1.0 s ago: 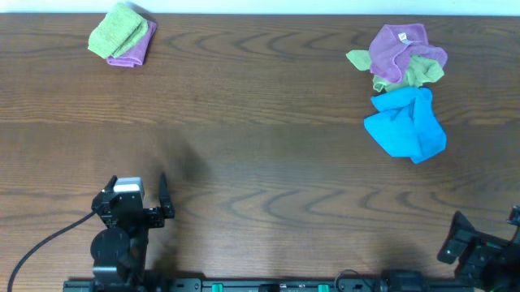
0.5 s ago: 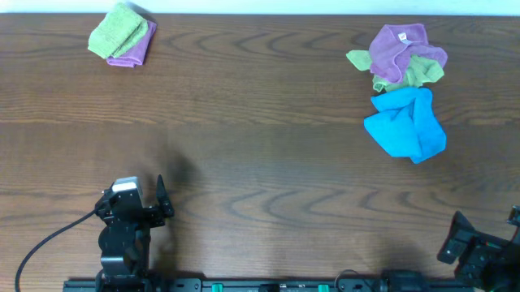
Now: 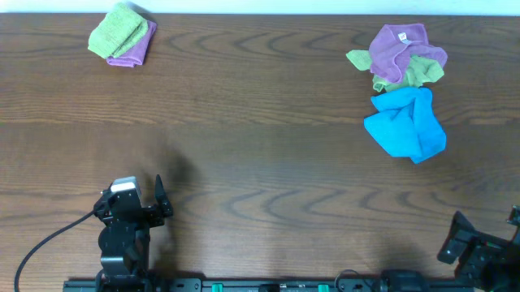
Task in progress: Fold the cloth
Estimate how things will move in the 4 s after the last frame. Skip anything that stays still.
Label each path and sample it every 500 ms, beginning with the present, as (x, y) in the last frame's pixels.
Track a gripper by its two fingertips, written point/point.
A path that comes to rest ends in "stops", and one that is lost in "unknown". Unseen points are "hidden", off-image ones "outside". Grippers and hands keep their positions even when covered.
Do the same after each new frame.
robot's right gripper: (457, 214)/outside (457, 214)/outside (390, 168)/(443, 165) (364, 180)/(408, 176) (361, 186)/(405, 181) (358, 190)/(400, 186) stops

